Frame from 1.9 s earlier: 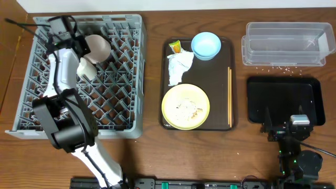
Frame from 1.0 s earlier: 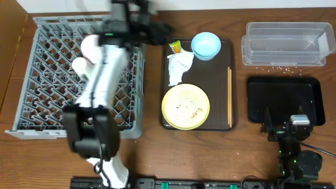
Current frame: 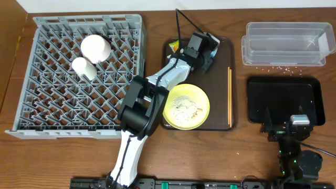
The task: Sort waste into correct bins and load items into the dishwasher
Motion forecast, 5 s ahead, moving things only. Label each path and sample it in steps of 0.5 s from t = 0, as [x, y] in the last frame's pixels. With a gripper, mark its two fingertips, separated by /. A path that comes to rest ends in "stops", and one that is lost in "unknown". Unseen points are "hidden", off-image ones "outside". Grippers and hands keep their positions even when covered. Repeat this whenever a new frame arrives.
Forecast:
light blue bowl: [204, 46] [195, 47] hidden [179, 33] [126, 53] [98, 64] [105, 60] [113, 57] [115, 59] stops
robot's left gripper: [201, 53]/[212, 61] [206, 57]/[207, 58] [219, 49]/[220, 49] [185, 24]/[186, 24] [124, 37]/[125, 36] [80, 58]/[80, 57] [70, 58]/[70, 57] [64, 68]/[64, 67] [104, 56]/[111, 53] [123, 46]/[139, 47] [120, 54]/[134, 54]

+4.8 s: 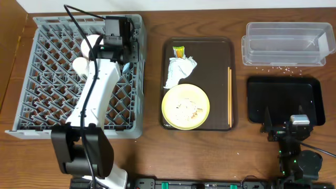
light blue bowl: [116, 60] hidden hidden hidden hidden [97, 61] [77, 63] [71, 71] [65, 79] [59, 80] [62, 76]
robot's left gripper: [117, 50]/[132, 50] [124, 59]/[136, 58] [119, 59]/[129, 59] [121, 61]/[129, 61] [126, 58]/[127, 58] [113, 46]/[114, 46] [80, 50]/[80, 50] [66, 63]/[66, 62] [61, 69]/[61, 69] [54, 72]/[54, 71] [61, 66]/[61, 65]

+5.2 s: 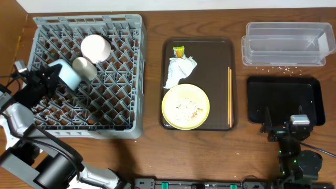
light blue bowl: [66, 75] [67, 78] [63, 83] [64, 88] [66, 93] [65, 93] [63, 94] [64, 94] [64, 99] stops
robot's left gripper: [61, 66]/[61, 65] [64, 70]/[64, 70] [61, 84]/[60, 80] [51, 112]/[51, 108] [53, 82]/[53, 81] [56, 91]/[56, 90] [45, 96]/[45, 95] [56, 81]/[57, 80] [54, 99]/[55, 98] [43, 99]/[52, 80] [50, 103]/[60, 81]

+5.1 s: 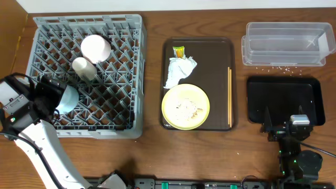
crumpled white napkin: [180, 70] [180, 70] [180, 70] [180, 70] [180, 70] [180, 70] [180, 70] [180, 70] [180, 70] [181, 68] [196, 57]
yellow-green snack wrapper: [180, 61] [180, 61] [180, 61] [180, 61] [180, 61] hidden hidden [180, 61] [180, 61] [186, 57] [190, 55]
robot's right gripper: [267, 107]/[298, 106] [267, 107]/[298, 106] [277, 107]/[319, 101] [260, 57]/[295, 38] [201, 41]/[217, 24] [170, 48]/[190, 41] [166, 55]/[183, 50] [178, 63]/[189, 61] [187, 61]/[200, 61] [185, 66]/[193, 67] [193, 66]/[193, 66]

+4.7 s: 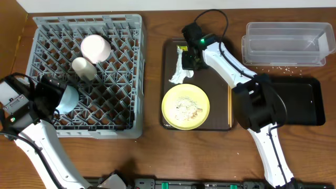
crumpled white napkin: [182, 67] [206, 50] [231, 33] [267, 32] [277, 40] [272, 43] stops
yellow-green snack wrapper: [189, 56] [191, 55] [192, 53] [193, 53] [193, 53] [193, 53] [193, 53] [196, 52] [198, 50] [223, 44] [282, 26]
robot's right gripper: [190, 67]/[190, 67] [200, 52]/[200, 52] [230, 23]/[230, 23] [283, 16]/[283, 16] [274, 12]/[294, 27] [199, 30]/[223, 31] [185, 60]/[205, 51] [194, 56]/[208, 50] [200, 55]/[200, 55] [208, 37]/[208, 37] [281, 21]/[281, 21]

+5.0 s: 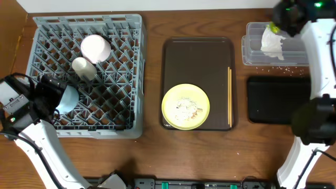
yellow-green snack wrapper: [282, 26] [285, 34] [287, 42] [289, 49] stops
wooden chopstick: [229, 96] [229, 96] [229, 96] [229, 96] [229, 96] [227, 93] [218, 77] [209, 62] [197, 42] [153, 35] [137, 55]
robot's right gripper: [281, 21]/[281, 21] [292, 16]/[300, 35] [230, 25]/[248, 29] [215, 61]/[229, 61] [223, 88]/[232, 88] [221, 88]/[229, 89] [221, 92]/[228, 92] [220, 79]/[220, 79] [194, 37]/[194, 37] [151, 31]/[151, 31] [132, 45]/[132, 45]

